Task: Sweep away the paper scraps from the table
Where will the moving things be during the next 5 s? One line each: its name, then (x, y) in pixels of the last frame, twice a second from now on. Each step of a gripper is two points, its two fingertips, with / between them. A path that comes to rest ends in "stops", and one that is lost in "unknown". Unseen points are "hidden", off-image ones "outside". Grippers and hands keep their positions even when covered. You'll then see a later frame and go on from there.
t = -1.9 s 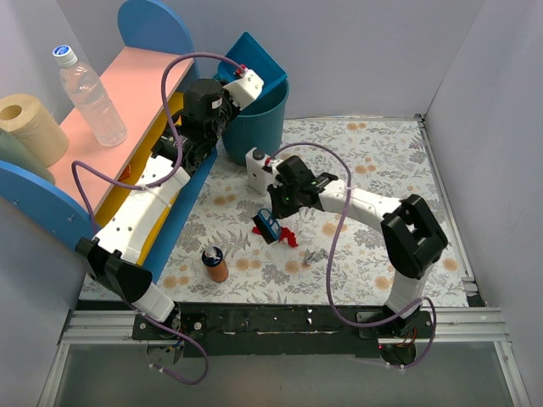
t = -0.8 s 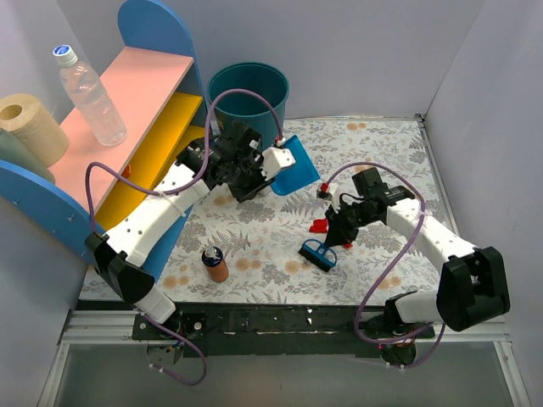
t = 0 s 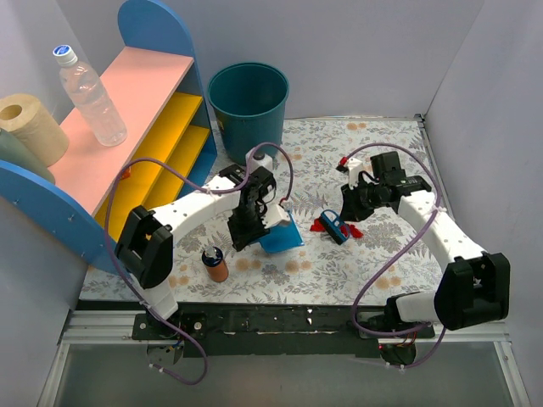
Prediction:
blue dustpan: (277, 236) (284, 247) (284, 247) (289, 244) (292, 238) (302, 234) (306, 227) (316, 214) (327, 189) (333, 139) (287, 70)
blue hand brush: (334, 226) (347, 214) (367, 206) (375, 218) (351, 224) (322, 223) (344, 217) (369, 225) (373, 228) stops
red paper scrap: (319, 226) (319, 226) (319, 226) (319, 226) (316, 228) (305, 234) (304, 228) (313, 215) (322, 194) (329, 148) (287, 86)
long red paper scrap: (350, 231) (350, 231) (350, 231) (349, 231) (339, 232) (309, 234) (308, 230) (318, 218) (326, 196) (331, 151) (289, 89)
grey paper scrap: (332, 236) (332, 236) (332, 236) (332, 236) (323, 237) (297, 239) (298, 233) (308, 221) (317, 199) (322, 154) hidden
robot's left gripper: (239, 247)/(240, 251) (248, 255)/(249, 260) (244, 258)/(246, 265) (250, 251)/(252, 255) (252, 245)/(254, 249) (262, 244)/(263, 249) (267, 240)/(268, 244) (278, 228)/(280, 232) (287, 212)/(289, 216) (288, 165)/(291, 169) (250, 113)/(254, 116)
robot's right gripper: (341, 217)/(342, 217) (353, 206)/(354, 206) (371, 199)/(372, 199) (380, 211)/(381, 210) (355, 215)/(356, 215) (319, 217)/(320, 217) (351, 205)/(352, 204) (373, 219)/(374, 219) (377, 220)/(378, 220) stops

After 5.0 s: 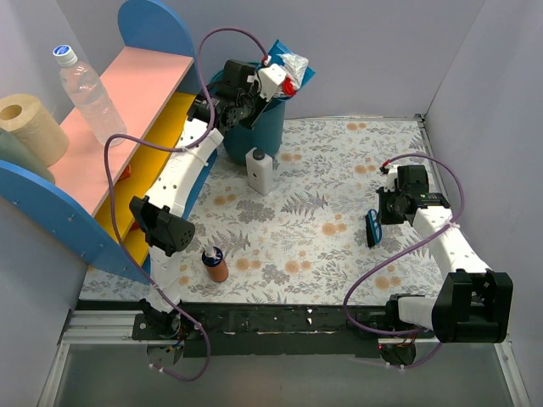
blue dustpan: (288, 70) (257, 58) (257, 59) (256, 66) (257, 68) (258, 46) (273, 36) (302, 170) (303, 218) (293, 237) (293, 238)
blue hand brush: (374, 227) (374, 227) (374, 227) (375, 227) (375, 227) (374, 226) (371, 226) (381, 202) hidden hidden (371, 222)
red paper scrap: (288, 86) (261, 79) hidden hidden hidden hidden hidden hidden hidden hidden hidden
long red paper scrap: (289, 89) (262, 81) hidden hidden hidden hidden hidden hidden hidden hidden hidden
robot's left gripper: (250, 113)/(255, 116) (224, 101)/(229, 104) (218, 91)/(221, 95) (215, 79)/(216, 84) (216, 76)/(216, 80) (213, 55)/(214, 60) (231, 65)/(236, 70) (274, 191)/(275, 196) (260, 240)/(261, 245) (255, 248)/(257, 252) (254, 247)/(256, 255)
robot's right gripper: (379, 219)/(380, 219) (379, 219)/(380, 219) (380, 220)/(381, 220) (381, 220)/(382, 220) (381, 220)/(382, 220) (380, 219)/(381, 219) (377, 219)/(378, 219) (382, 196)/(383, 196) (389, 188)/(390, 187) (376, 207)/(377, 206) (362, 234)/(374, 215)

